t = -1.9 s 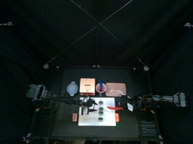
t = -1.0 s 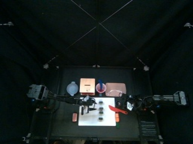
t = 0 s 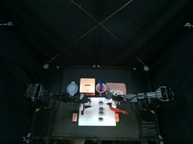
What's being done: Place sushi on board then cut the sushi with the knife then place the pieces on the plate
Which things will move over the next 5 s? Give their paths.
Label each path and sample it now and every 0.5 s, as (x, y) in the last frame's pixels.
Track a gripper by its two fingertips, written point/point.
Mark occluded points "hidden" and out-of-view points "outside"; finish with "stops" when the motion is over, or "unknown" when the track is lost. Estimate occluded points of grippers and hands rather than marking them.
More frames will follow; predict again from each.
sushi roll piece: (101, 103) (101, 103) (101, 103) (105, 98) (108, 93) (110, 90) stops
sushi roll piece: (101, 109) (101, 109) (101, 109) (101, 109) (101, 109) (101, 109) (101, 109) (101, 109) (101, 109) (105, 103) (111, 94)
right gripper: (108, 99)/(106, 104) (104, 100)/(103, 104) (100, 100)/(100, 104) (105, 96)/(104, 99) (109, 91)/(107, 94) (111, 88)/(109, 92) (108, 94)/(106, 99) (103, 103)/(102, 108) (101, 106)/(101, 110) (105, 101)/(105, 105) (111, 93)/(110, 96)

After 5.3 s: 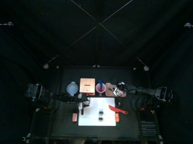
sushi roll piece: (101, 113) (101, 113) (101, 113) (101, 113) (101, 113) (101, 112) (110, 97) (118, 92) (121, 92) hidden (121, 92)
right gripper: (115, 88)/(113, 90) (116, 87)/(114, 91) (112, 92)/(110, 97) (105, 102)/(104, 107) (100, 110)/(101, 115) (100, 111)/(101, 114) (111, 95)/(109, 98) (119, 90)/(117, 93) (122, 90)/(119, 93) (115, 95)/(113, 100) (103, 112)/(103, 116)

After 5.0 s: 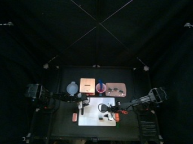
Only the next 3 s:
sushi roll piece: (101, 119) (101, 119) (101, 119) (103, 113) (111, 97) (118, 87) (118, 87)
right gripper: (103, 112)/(103, 116) (101, 115)/(102, 119) (100, 117)/(101, 121) (103, 111)/(103, 115) (111, 95)/(110, 98) (119, 85)/(116, 88) (119, 85)/(117, 88)

